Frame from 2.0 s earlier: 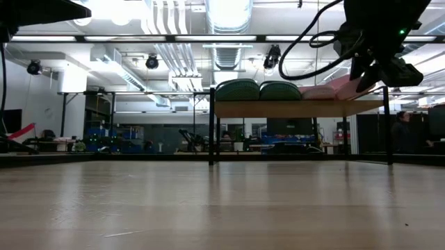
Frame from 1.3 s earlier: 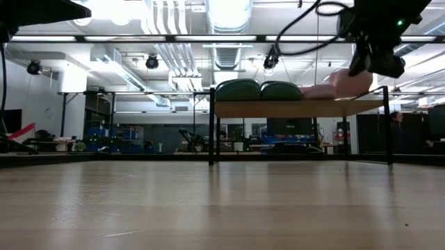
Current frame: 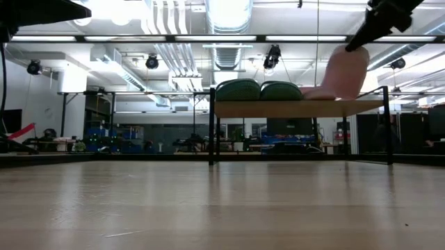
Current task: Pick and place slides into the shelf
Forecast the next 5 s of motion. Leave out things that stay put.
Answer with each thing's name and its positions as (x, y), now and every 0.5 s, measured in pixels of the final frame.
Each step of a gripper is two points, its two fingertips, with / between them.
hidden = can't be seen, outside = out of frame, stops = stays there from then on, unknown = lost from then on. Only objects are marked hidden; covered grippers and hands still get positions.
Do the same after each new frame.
pink slide sandal: (346, 73) (358, 81) (360, 84) (363, 87) stops
robot's left gripper: (89, 12)/(84, 13) (89, 12)/(84, 12) (89, 11)/(84, 12) (89, 12)/(84, 12) (89, 12)/(84, 12) (89, 6)/(84, 3) outside outside outside (140, 40)/(140, 40) (118, 56)/(118, 56)
robot's right gripper: (346, 48)/(346, 48) (369, 65)/(369, 65) (375, 68)/(375, 68) (376, 83)/(376, 83) (370, 72)/(369, 70) (348, 33)/(352, 32) (353, 27)/(355, 27) (351, 38)/(353, 38) (350, 37)/(352, 37) (350, 38)/(352, 38) (351, 44)/(353, 43)

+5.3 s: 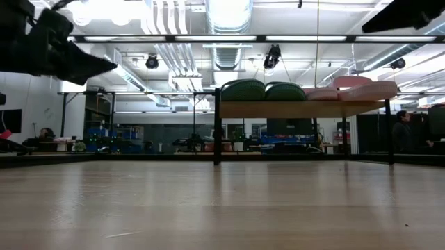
robot's right gripper: (360, 31)/(361, 32) outside outside outside outside (381, 15)/(381, 15) (387, 35)/(387, 35) (402, 40)/(402, 40) stops

